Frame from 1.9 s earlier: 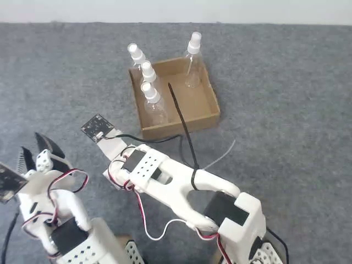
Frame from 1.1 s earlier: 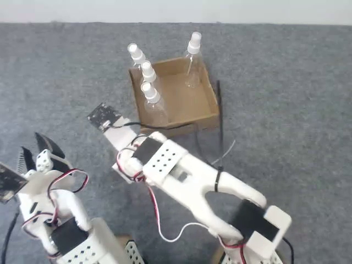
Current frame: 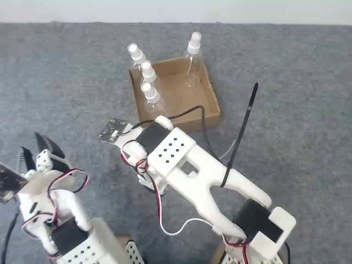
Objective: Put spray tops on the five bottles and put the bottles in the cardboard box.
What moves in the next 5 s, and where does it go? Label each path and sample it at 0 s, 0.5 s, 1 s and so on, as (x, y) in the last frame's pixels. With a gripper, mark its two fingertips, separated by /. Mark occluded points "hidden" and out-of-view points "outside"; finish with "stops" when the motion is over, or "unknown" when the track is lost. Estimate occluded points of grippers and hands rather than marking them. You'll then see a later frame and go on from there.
right gripper: (164, 191)/(179, 172) (198, 184)/(216, 168) (225, 180)/(246, 169) (229, 183)/(250, 172) (229, 186)/(250, 175) (229, 187)/(249, 176) (229, 187)/(249, 176) (229, 185)/(249, 174) (229, 182)/(250, 172) (227, 175)/(248, 166) (220, 159)/(244, 152)

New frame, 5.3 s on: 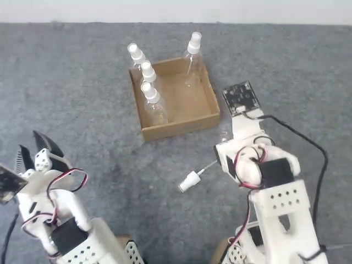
white spray top with dip tube: (198, 174) (198, 174) (198, 174) (198, 174) (198, 174) (198, 174) (198, 174) (198, 174) (198, 174) (197, 172) (191, 155)
clear plastic bottle: (230, 156) (229, 146) (238, 144) (256, 142) (270, 141) (277, 140) (283, 139) stops
left gripper: (19, 145)/(33, 130) (19, 145)/(33, 130) (17, 148)/(31, 133) (63, 138)/(83, 132) (113, 137)/(134, 141) (156, 152)/(172, 165) (174, 165)/(189, 179) (181, 171)/(193, 184) (185, 176)/(194, 185) (186, 176)/(193, 183) (182, 158)/(189, 165)
right gripper: (217, 150)/(241, 144) (215, 143)/(240, 138) (226, 138)/(251, 137) (245, 133)/(271, 136) (259, 129)/(285, 136) (268, 127)/(292, 136) (274, 125)/(298, 135) stops

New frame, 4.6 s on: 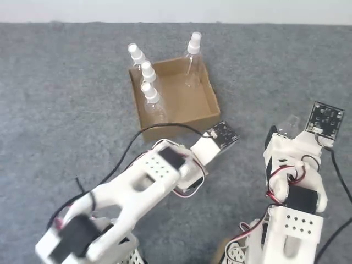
white spray top with dip tube: (197, 172) (190, 151) (158, 124) (114, 113) (91, 112) (90, 117) (94, 119) (80, 116) (67, 115) (63, 119) (61, 117)
left gripper: (186, 175)/(193, 183) (180, 154)/(188, 160) (150, 130)/(161, 135) (107, 121)/(123, 120) (86, 120)/(101, 117) (86, 124)/(99, 121) (90, 126)/(102, 124) (79, 124)/(88, 119) (71, 123)/(77, 116) (69, 125)/(72, 117) (68, 128)/(69, 113)

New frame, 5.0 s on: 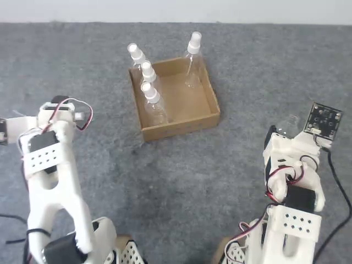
white spray top with dip tube: (61, 117) (61, 117) (61, 117) (61, 117) (61, 117) (61, 118) (61, 120) (64, 121) (69, 120) (73, 120) (76, 124)
left gripper: (68, 128)/(69, 113) (64, 127)/(68, 112) (56, 120)/(69, 112) (53, 111)/(63, 123) (58, 110)/(66, 125) (63, 111)/(69, 125) (68, 113)/(73, 123) (71, 113)/(76, 121) (73, 111)/(80, 118) (75, 109)/(83, 115) (77, 111)/(86, 116)

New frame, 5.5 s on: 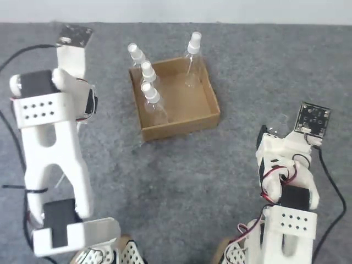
white spray top with dip tube: (79, 129) hidden (100, 135) (108, 130) (110, 124) (107, 124) (123, 114) (139, 104) (147, 100) (152, 98) (155, 96)
clear plastic bottle: (274, 137) (274, 137) (273, 137) (270, 138) (262, 140) (257, 140) (246, 143) (236, 146) (228, 149) (221, 153) (216, 156)
left gripper: (79, 114)/(89, 117) (84, 118)/(96, 119) (93, 113)/(107, 111) (98, 107)/(112, 105) (94, 103)/(109, 100) (87, 107)/(103, 102) (102, 98)/(118, 91) (118, 88)/(133, 81) (125, 85)/(139, 78) (130, 84)/(143, 76) (131, 83)/(145, 76)
right gripper: (264, 125)/(289, 134) (263, 125)/(288, 134) (263, 125)/(288, 134) (257, 127)/(285, 133) (247, 128)/(276, 130) (241, 128)/(270, 128) (230, 133)/(258, 130) (219, 138)/(246, 132) (210, 143)/(236, 134) (203, 149)/(227, 136) (197, 153)/(220, 138)

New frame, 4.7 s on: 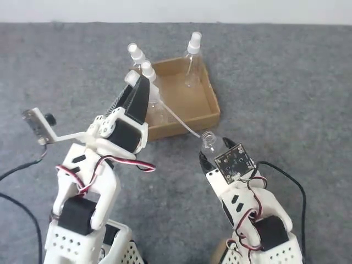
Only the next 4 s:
white spray top with dip tube: (155, 97) (155, 96) (172, 108) (183, 119) (194, 129) (199, 134) (206, 139) (209, 140) (210, 140)
left gripper: (131, 83)/(145, 76) (131, 83)/(145, 75) (152, 93)/(166, 87) (166, 103)/(179, 99) (180, 112)/(193, 109) (186, 117)/(199, 115) (196, 122)/(208, 123) (199, 123)/(211, 126) (197, 121)/(212, 126)
right gripper: (200, 152)/(223, 137) (195, 155)/(217, 139) (195, 155)/(217, 139) (194, 156)/(216, 140) (194, 156)/(216, 140) (195, 156)/(217, 140) (196, 157)/(218, 140) (197, 156)/(220, 141) (198, 156)/(221, 141)

